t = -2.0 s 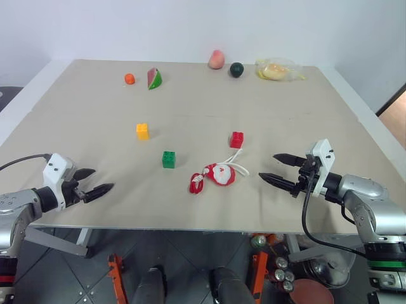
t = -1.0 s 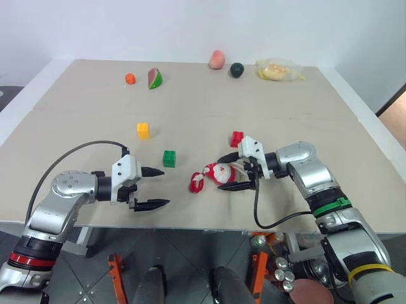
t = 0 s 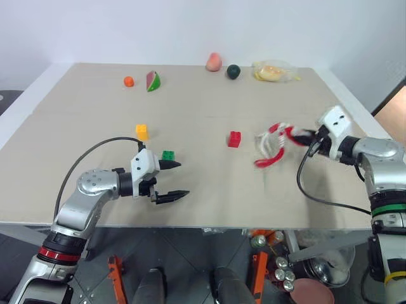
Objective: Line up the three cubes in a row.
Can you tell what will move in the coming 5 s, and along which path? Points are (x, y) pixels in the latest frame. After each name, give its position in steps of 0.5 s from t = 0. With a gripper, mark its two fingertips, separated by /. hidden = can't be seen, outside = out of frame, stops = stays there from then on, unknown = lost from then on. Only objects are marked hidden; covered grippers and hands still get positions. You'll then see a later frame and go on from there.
red and white Santa pouch with cords: (287, 141) (297, 130) (294, 132) (294, 132) (296, 132) (295, 131) stops
red cube: (233, 139) (233, 139) (233, 139) (233, 139) (233, 139) (233, 139) (233, 139) (231, 144) (227, 151) (226, 161) (224, 166)
left gripper: (181, 165)/(190, 191) (184, 163)/(193, 190) (181, 168)/(193, 194) (175, 169)/(187, 194) (176, 143)/(193, 164) (178, 140)/(196, 158) (178, 139)/(197, 158) (173, 141)/(190, 161) (168, 145)/(183, 166) (164, 149)/(177, 172) (164, 156)/(176, 181)
right gripper: (293, 130)/(291, 137) (299, 120)/(296, 126) (304, 108)/(282, 109) (278, 130)/(256, 146) (253, 143)/(232, 154) (242, 145)/(222, 155) (240, 137)/(219, 144) (236, 141)/(219, 150) (231, 146)/(220, 157) (228, 155)/(223, 168) (225, 158)/(221, 173)

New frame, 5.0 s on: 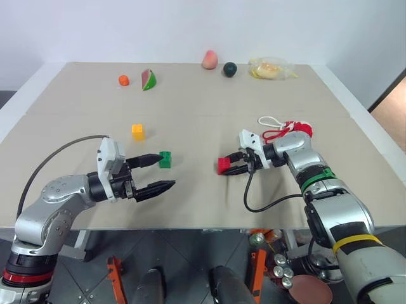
red and white Santa pouch with cords: (292, 130) (292, 130) (292, 130) (294, 130) (294, 130) (302, 132) stops
green cube: (165, 159) (165, 159) (165, 159) (165, 159) (165, 159) (171, 158) (171, 158) (171, 158) (172, 156) (178, 159) (188, 167)
left gripper: (164, 156)/(176, 181) (159, 157)/(172, 181) (160, 155)/(173, 179) (150, 156)/(164, 177) (132, 165)/(148, 182) (146, 157)/(161, 172) (151, 150)/(163, 167) (162, 151)/(172, 169) (169, 153)/(175, 166) (175, 157)/(181, 167) (186, 161)/(191, 174)
right gripper: (225, 158)/(221, 173) (221, 160)/(218, 175) (218, 160)/(216, 184) (243, 145)/(245, 170) (245, 85)/(232, 113) (230, 117)/(215, 142) (231, 119)/(216, 144) (239, 121)/(222, 145) (244, 121)/(226, 145) (246, 121)/(227, 145) (247, 123)/(229, 147)

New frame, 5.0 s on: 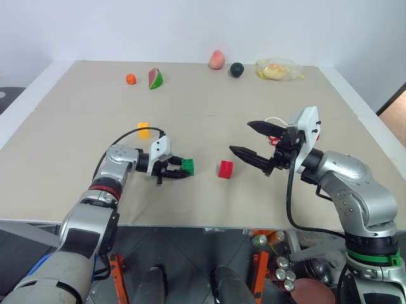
green cube: (188, 167) (185, 163) (190, 165) (196, 168) stops
left gripper: (186, 161)/(191, 174) (181, 161)/(186, 172) (187, 162)/(191, 173) (192, 165)/(195, 176) (193, 163)/(196, 177) (192, 162)/(195, 178) (186, 158)/(189, 181) (160, 159)/(164, 181) (131, 148)/(146, 163) (119, 139)/(141, 143) (135, 134)/(158, 138)
right gripper: (247, 123)/(229, 147) (251, 121)/(232, 144) (251, 120)/(232, 144) (251, 121)/(232, 145) (253, 124)/(233, 147) (255, 125)/(235, 148) (254, 124)/(234, 146) (247, 114)/(226, 134) (226, 114)/(207, 134) (211, 118)/(195, 141) (214, 117)/(197, 140)

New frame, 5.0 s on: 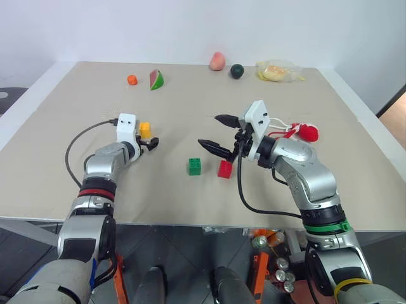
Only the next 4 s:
yellow cube: (145, 130) (145, 130) (146, 127) (155, 113) (159, 151) (164, 164) (166, 168) stops
left gripper: (135, 134)/(158, 138) (138, 132)/(156, 134) (141, 130)/(151, 131) (151, 115)/(161, 121) (155, 149)/(162, 160) (161, 162)/(166, 173) (163, 161)/(167, 177) (154, 157)/(156, 180) (139, 161)/(141, 184)
right gripper: (214, 117)/(197, 140) (217, 117)/(199, 139) (219, 117)/(201, 139) (224, 118)/(206, 140) (238, 120)/(219, 141) (248, 127)/(227, 147) (255, 129)/(233, 149) (254, 122)/(232, 144) (250, 115)/(229, 137)

